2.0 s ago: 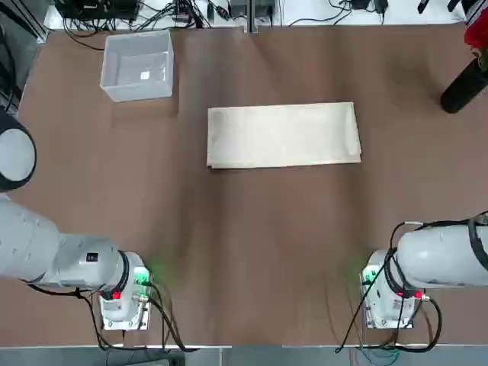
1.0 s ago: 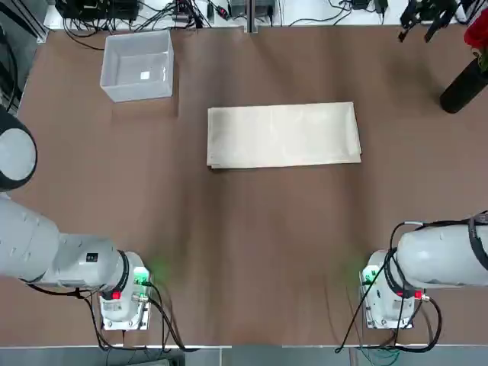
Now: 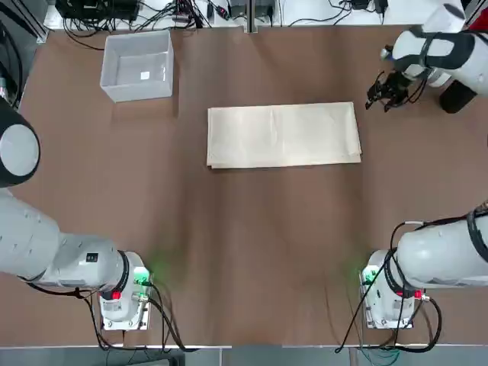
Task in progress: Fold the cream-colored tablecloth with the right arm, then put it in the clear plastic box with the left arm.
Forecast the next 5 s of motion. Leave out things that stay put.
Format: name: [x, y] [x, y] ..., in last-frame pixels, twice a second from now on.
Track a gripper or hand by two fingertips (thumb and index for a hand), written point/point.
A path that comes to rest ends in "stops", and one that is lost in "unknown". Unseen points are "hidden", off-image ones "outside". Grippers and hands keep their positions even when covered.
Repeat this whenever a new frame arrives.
right gripper: [366, 108]/[385, 112] [358, 124]/[376, 127] [354, 127]/[370, 130] [351, 127]/[366, 130] [348, 128]/[362, 132] [348, 129]/[358, 132] [350, 130]/[354, 131] [351, 130]/[354, 131] [349, 120]/[352, 122] [350, 108]/[352, 109] [335, 98]/[337, 99]

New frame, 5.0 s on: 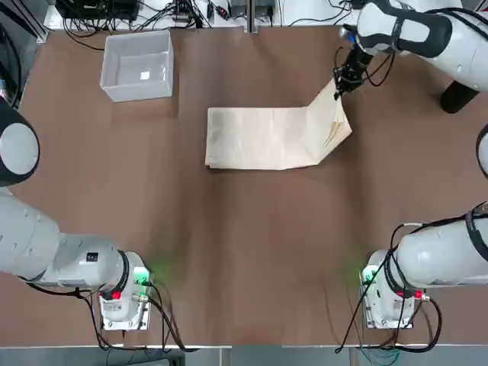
cream-colored tablecloth: [279, 133] [272, 134] [263, 135] [256, 135] [252, 133] [248, 134] [245, 136] stops
right gripper: [335, 98]/[337, 99] [325, 88]/[327, 88] [308, 82]/[310, 83] [285, 84]/[287, 85] [265, 84]/[267, 85] [243, 91]/[245, 92] [234, 98]/[236, 100] [229, 106]/[232, 107] [225, 111]/[229, 114] [220, 105]/[230, 116] [231, 95]/[246, 106]

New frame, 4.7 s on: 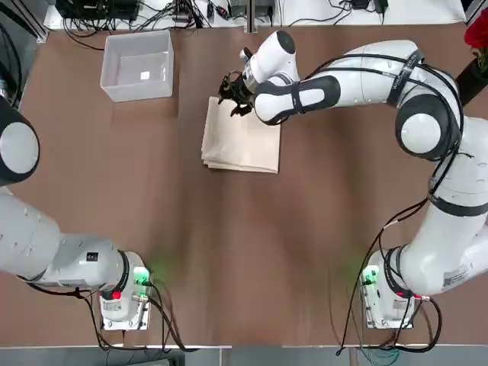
left gripper: outside outside [193, 72]/[175, 73] [204, 86]/[187, 86] [214, 98]/[198, 100] [214, 112]/[199, 118] [216, 118]/[201, 125] [218, 123]/[203, 129] [221, 124]/[204, 131] [220, 124]/[210, 127] [214, 120]/[210, 121]
right gripper: [219, 104]/[231, 116] [239, 90]/[256, 100] [260, 75]/[281, 84] [320, 43]/[343, 51] [377, 21]/[404, 27] [402, 22]/[430, 28] [406, 21]/[434, 26] stops

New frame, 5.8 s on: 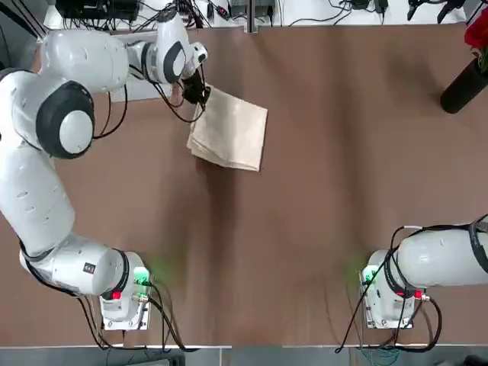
cream-colored tablecloth: [229, 129] [225, 126] [226, 130] [232, 137] [236, 140] [242, 144] [247, 146] stops
smartphone: hidden hidden hidden hidden hidden [294, 352] [268, 340] [260, 333] [272, 329] [292, 334] [326, 341]
left gripper: [204, 109]/[201, 110] [207, 95]/[204, 96] [222, 101]/[219, 102] [236, 113]/[233, 114] [249, 124]/[246, 125] [257, 134]/[254, 135] [264, 141]/[260, 141] [271, 143]/[264, 143] [282, 141]/[260, 140] [290, 136]/[266, 134] [293, 121]/[268, 118]
hand on the left: outside outside outside outside outside [268, 345]/[272, 341] [250, 330]/[253, 320] [247, 321]/[248, 303] [264, 344]/[261, 308] [281, 364]/[276, 313] outside
hand on the right: outside outside outside outside outside [308, 346]/[288, 345] [284, 331]/[265, 329] [276, 323]/[258, 319] [288, 322]/[271, 318] [308, 331]/[289, 323] [342, 333]/[314, 323]

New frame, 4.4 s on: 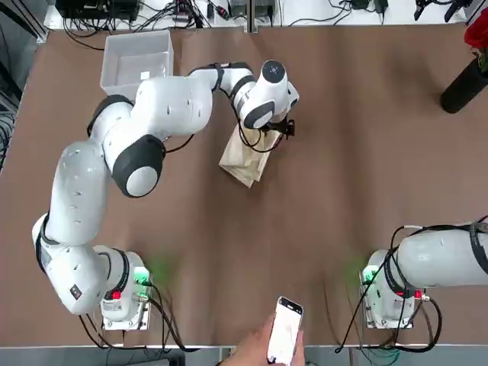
smartphone: [285, 332] [319, 339] hidden hidden hidden hidden hidden hidden hidden hidden hidden
left gripper: [289, 140]/[265, 137] [292, 124]/[268, 121] [281, 100]/[257, 99] [271, 99]/[251, 95] [265, 114]/[249, 105] [260, 107]/[247, 102] [245, 104]/[235, 100] [237, 112]/[228, 108] [238, 123]/[229, 121] [241, 130]/[233, 130] [244, 134]/[236, 134]
right gripper: [416, 20]/[446, 22] [416, 20]/[446, 21] [417, 20]/[447, 21] [418, 20]/[448, 22] [421, 21]/[451, 23] [442, 23]/[467, 25] [447, 19]/[470, 22] [434, 17]/[464, 17] stops
hand on the right: [301, 331]/[284, 323] [335, 333]/[309, 323] outside outside outside outside outside outside outside outside outside

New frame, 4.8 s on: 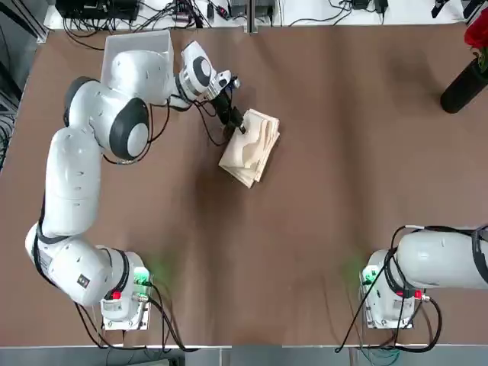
cream-colored tablecloth: [250, 148] [252, 149] [253, 150] [255, 151] [256, 146] [252, 138] [237, 129] [213, 111] [186, 94] [157, 76] [140, 66]
left gripper: [244, 133]/[235, 133] [245, 136]/[237, 136] [245, 139]/[238, 138] [246, 142]/[240, 140] [246, 136]/[242, 135] [243, 126]/[240, 125] [231, 115]/[228, 113] [207, 94]/[204, 93] [178, 77]/[175, 76] [149, 61]/[146, 61] [131, 52]/[128, 51]
right gripper: [434, 18]/[465, 18] [433, 17]/[464, 18] [432, 17]/[464, 17] [432, 16]/[463, 16] [421, 11]/[452, 9] [415, 10]/[447, 7] [415, 11]/[446, 10] stops

